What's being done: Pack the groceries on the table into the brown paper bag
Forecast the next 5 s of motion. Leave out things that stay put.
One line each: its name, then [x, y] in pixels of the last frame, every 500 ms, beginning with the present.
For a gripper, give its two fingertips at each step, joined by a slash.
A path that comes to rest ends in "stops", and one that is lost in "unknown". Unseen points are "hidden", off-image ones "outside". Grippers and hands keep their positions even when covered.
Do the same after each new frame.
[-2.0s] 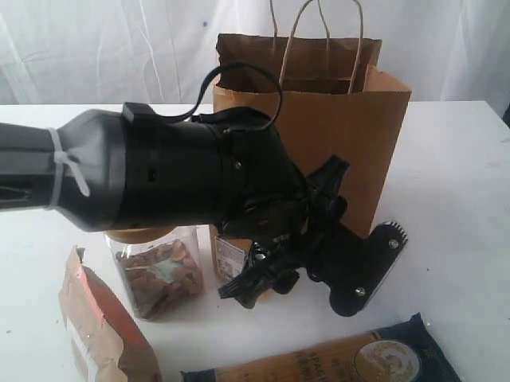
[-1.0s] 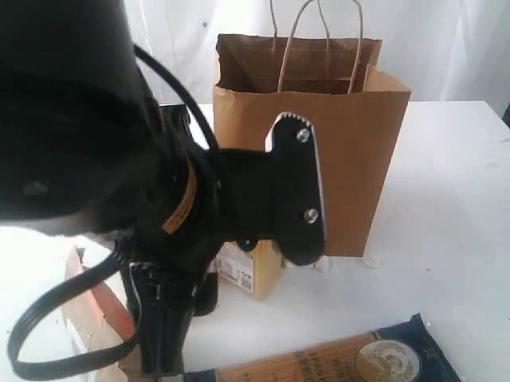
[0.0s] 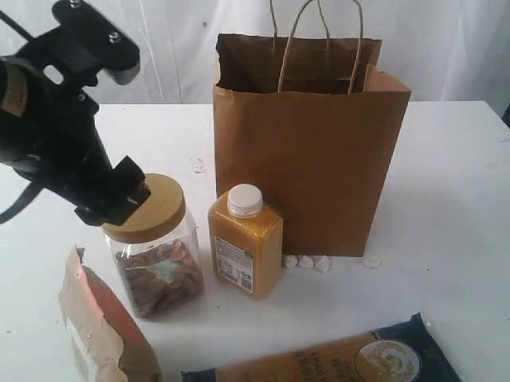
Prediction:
brown pouch with orange label: [107, 333] [92, 336] [77, 339] [57, 321] [49, 272] hidden hidden [295, 8] [261, 23] [264, 43] [263, 54]
clear nut jar with gold lid: [152, 247] [152, 247] [152, 247] [153, 246] [156, 242] [158, 237] stops
robot's left gripper: [81, 141]/[149, 188] [35, 222]/[119, 217] [52, 282]/[108, 279] [40, 254]/[45, 255] [45, 135]/[50, 136] outside outside outside outside outside outside

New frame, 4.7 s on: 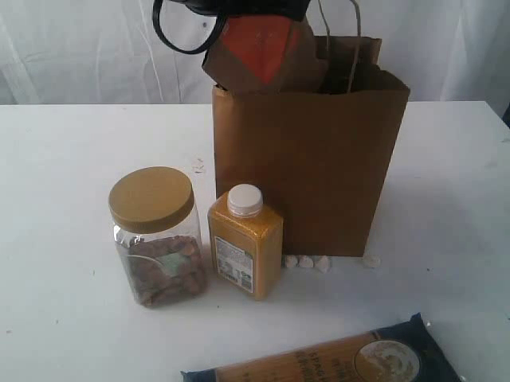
brown pouch with orange label: [265, 52] [261, 55] [265, 84] stops
robot's left gripper: outside outside outside outside outside outside [194, 270]/[196, 273] outside outside outside outside

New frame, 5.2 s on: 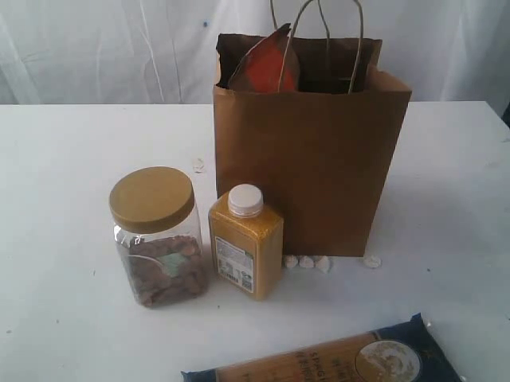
yellow grain bottle with white cap: [245, 243] [245, 243] [245, 243] [245, 243] [245, 243] [245, 243] [245, 243] [245, 243] [245, 243] [246, 245] [250, 259]
robot's right gripper: outside [402, 266]/[402, 266] [313, 280]/[347, 248] [243, 289]/[279, 242] [249, 251]/[284, 204] [252, 252]/[287, 208] [245, 249]/[280, 205] [245, 254]/[278, 208] [244, 250]/[276, 204] [232, 263]/[262, 218] [233, 270]/[256, 235]

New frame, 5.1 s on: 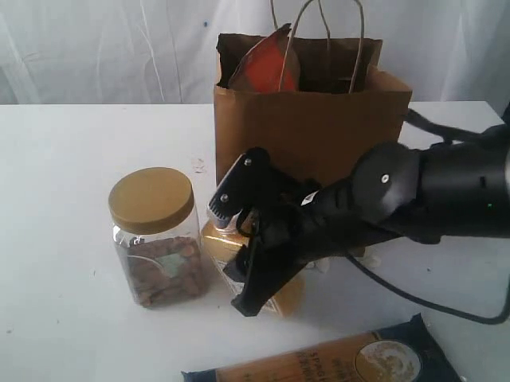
yellow grain bottle with white cap: [251, 262] [283, 151] hidden hidden [311, 5] [316, 8] [335, 40] [372, 37] [374, 46] hidden hidden
robot's right gripper: [229, 274]/[252, 237] [242, 145]/[285, 95] outside outside outside outside outside outside outside [346, 2]/outside [346, 3]/outside

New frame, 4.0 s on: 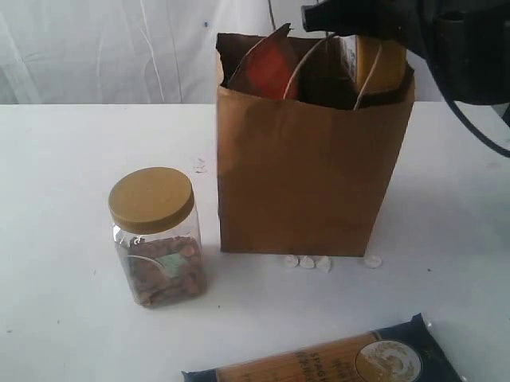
robot's right gripper: outside [346, 2]/outside [346, 3]/outside outside outside outside outside outside outside outside outside

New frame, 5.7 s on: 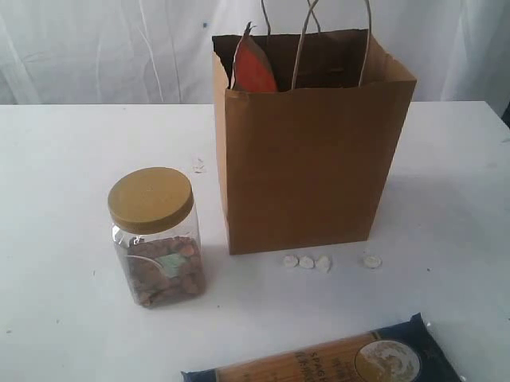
robot's left gripper: outside outside outside [97, 185]/[99, 187] [97, 200]/[99, 202] [99, 236]/[101, 241] [67, 218]/[113, 268] [86, 228]/[113, 299] [120, 248]/[141, 315] [136, 227]/[158, 289] [132, 222]/[157, 282]

